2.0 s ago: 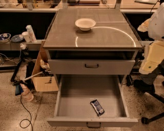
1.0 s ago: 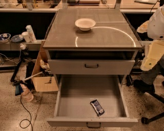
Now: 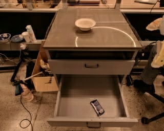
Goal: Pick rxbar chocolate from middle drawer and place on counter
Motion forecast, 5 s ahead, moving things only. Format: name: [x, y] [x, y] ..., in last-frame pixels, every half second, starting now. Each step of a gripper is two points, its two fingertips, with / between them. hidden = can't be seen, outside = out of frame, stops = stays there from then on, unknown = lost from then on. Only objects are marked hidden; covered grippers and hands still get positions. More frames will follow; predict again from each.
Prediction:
robot gripper with yellow fingers: [153, 66]/[147, 28] [153, 65]/[143, 28] [150, 66]/[141, 29] [143, 71]/[137, 35] [136, 77]/[131, 44] [131, 82]/[125, 51] [125, 85]/[119, 56] [122, 88]/[117, 61] [121, 89]/[115, 62] [115, 91]/[111, 65] [110, 93]/[107, 68]

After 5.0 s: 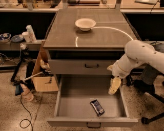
robot gripper with yellow fingers: [110, 93]/[107, 68] [109, 95]/[106, 71] [108, 97]/[105, 74] [108, 98]/[106, 76] [108, 101]/[105, 79] [107, 104]/[104, 83] [107, 105]/[104, 84] [106, 107]/[104, 86] [104, 109]/[104, 89] [102, 111]/[105, 91] [100, 112]/[105, 93]

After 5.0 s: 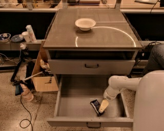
robot gripper with yellow fingers: [100, 112]/[105, 93] [99, 113]/[104, 95] [97, 115]/[102, 96] [96, 115]/[101, 97] [95, 115]/[100, 97] [95, 115]/[100, 98] [96, 116]/[100, 98] [95, 116]/[100, 99] [94, 116]/[99, 100] [94, 115]/[99, 101] [94, 114]/[99, 102]

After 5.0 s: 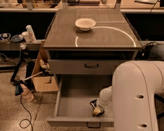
dark wrapped rxbar: [97, 108] [98, 107] [98, 106] [98, 105] [98, 106] [98, 104] [98, 102] [98, 99] [98, 98] [97, 96] [97, 93]
robot gripper with yellow fingers: [94, 114]/[99, 102] [95, 112]/[99, 103] [96, 110]/[99, 103] [97, 109]/[99, 104] [97, 109]/[99, 104] [97, 107]/[99, 101] [97, 104]/[99, 98] [97, 101]/[99, 95] [97, 101]/[98, 94] [97, 99]/[98, 92] [96, 96]/[98, 90]

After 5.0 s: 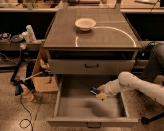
dark wrapped rxbar: [97, 93] [97, 90] [97, 88] [97, 84] [97, 80] [97, 75] [98, 69] [98, 66] [99, 63] [99, 59] [99, 51]
robot gripper with yellow fingers: [96, 96]/[98, 90] [96, 93]/[97, 86] [96, 90]/[97, 83] [96, 87]/[97, 79] [96, 83]/[97, 76] [96, 78]/[98, 70] [97, 73]/[98, 65] [97, 70]/[99, 62] [98, 67]/[99, 59] [98, 63]/[99, 55] [98, 56]/[99, 47]

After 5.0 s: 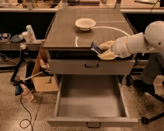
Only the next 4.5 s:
dark wrapped rxbar: [99, 51] [99, 48] [98, 46] [98, 45] [97, 41] [96, 36] [95, 32] [94, 33] [94, 33] [93, 39]
robot gripper with yellow fingers: [98, 56]/[99, 47] [98, 53]/[99, 44] [98, 51]/[99, 42] [97, 49]/[98, 41] [96, 45]/[97, 37] [95, 41]/[96, 33] [94, 37]/[95, 29] [94, 37]/[95, 29] [94, 37]/[95, 29] [93, 42]/[95, 29]

